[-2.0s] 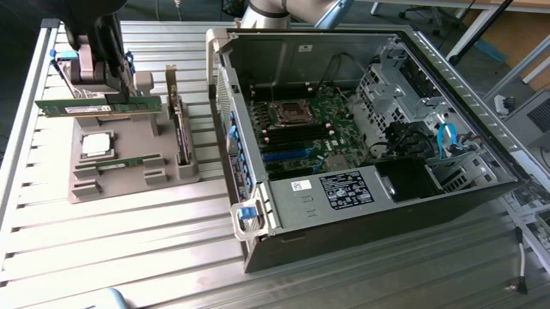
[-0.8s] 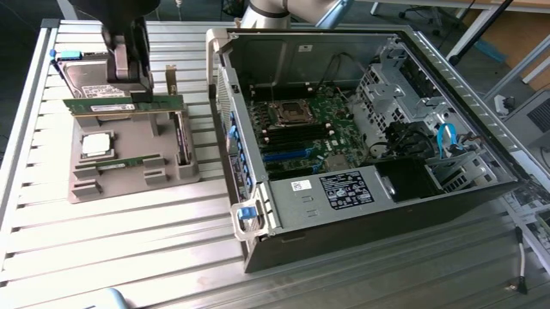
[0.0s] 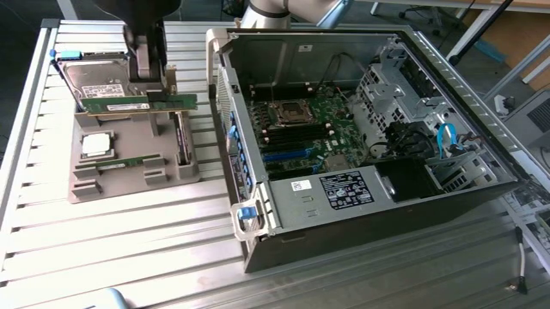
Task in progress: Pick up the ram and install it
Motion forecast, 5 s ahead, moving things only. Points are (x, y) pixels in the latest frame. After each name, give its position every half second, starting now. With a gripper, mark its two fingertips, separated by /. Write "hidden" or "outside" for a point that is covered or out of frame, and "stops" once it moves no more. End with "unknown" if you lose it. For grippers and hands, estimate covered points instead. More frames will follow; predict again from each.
green RAM stick: (140, 104) (151, 103) (160, 103) (167, 103) (176, 102) (184, 102) (192, 102) (201, 102) (209, 102) (217, 101) (224, 101)
black robot gripper: (157, 100)/(158, 94) (168, 100)/(168, 94) (178, 99)/(178, 94) (185, 99)/(185, 94) (194, 99)/(194, 94) (203, 98)/(202, 93) (211, 98)/(211, 93) (219, 98)/(219, 93) (227, 98)/(226, 93) (235, 98)/(234, 93) (242, 98)/(241, 92)

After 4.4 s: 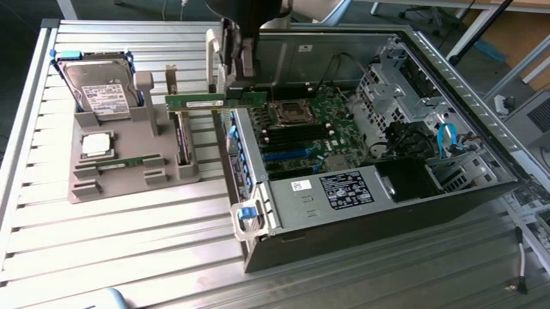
green RAM stick: (216, 101) (223, 101) (230, 101) (237, 101) (245, 101) (252, 100) (260, 100) (266, 100) (273, 100) (279, 100) (286, 100)
black robot gripper: (234, 98)/(233, 93) (241, 98)/(240, 93) (248, 97)/(247, 92) (255, 97)/(254, 92) (263, 97)/(261, 92) (270, 97)/(268, 92) (277, 97)/(275, 92) (284, 97)/(282, 92) (290, 97)/(289, 91) (297, 96)/(295, 91) (304, 96)/(302, 91)

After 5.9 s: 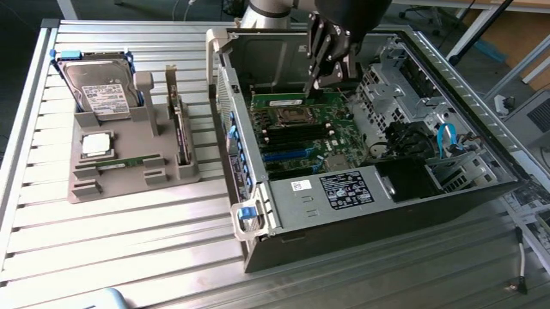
green RAM stick: (296, 100) (301, 100) (306, 100) (312, 100) (319, 100) (325, 100) (329, 100) (331, 100) (333, 100) (333, 97) (332, 95)
black robot gripper: (315, 96)/(312, 91) (319, 96)/(317, 91) (324, 96)/(321, 91) (331, 96)/(328, 91) (338, 96)/(336, 91) (344, 96)/(342, 91) (348, 96)/(345, 91) (350, 96)/(348, 91) (353, 96)/(351, 91) (352, 94)/(349, 89) (351, 92)/(348, 87)

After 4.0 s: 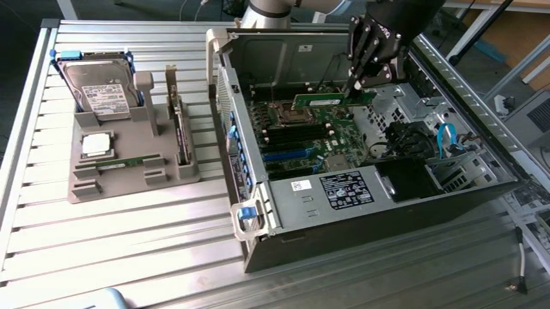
green RAM stick: (333, 100) (333, 97) (332, 95) (331, 93) (330, 90) (329, 88) (328, 86) stops
black robot gripper: (353, 96)/(351, 91) (352, 94)/(349, 89) (351, 92)/(348, 87) (350, 90)/(347, 85) (348, 87)/(345, 82) (347, 84)/(344, 79) (346, 82)/(343, 77) stops

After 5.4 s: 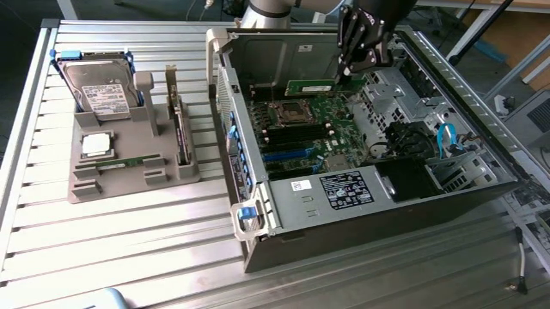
green RAM stick: (325, 86) (324, 90) (322, 94) (320, 98) (319, 102) (318, 106) (317, 110) (315, 113) (314, 116) (312, 119) (311, 122)
black robot gripper: (343, 82)/(340, 77) (341, 86)/(338, 81) (339, 90)/(337, 85) (337, 95)/(335, 90) (336, 99)/(333, 94) (334, 103)/(332, 98) (332, 107)/(330, 102) (331, 111)/(328, 106) (329, 114)/(327, 108) (328, 117)/(325, 112) (326, 120)/(324, 115)

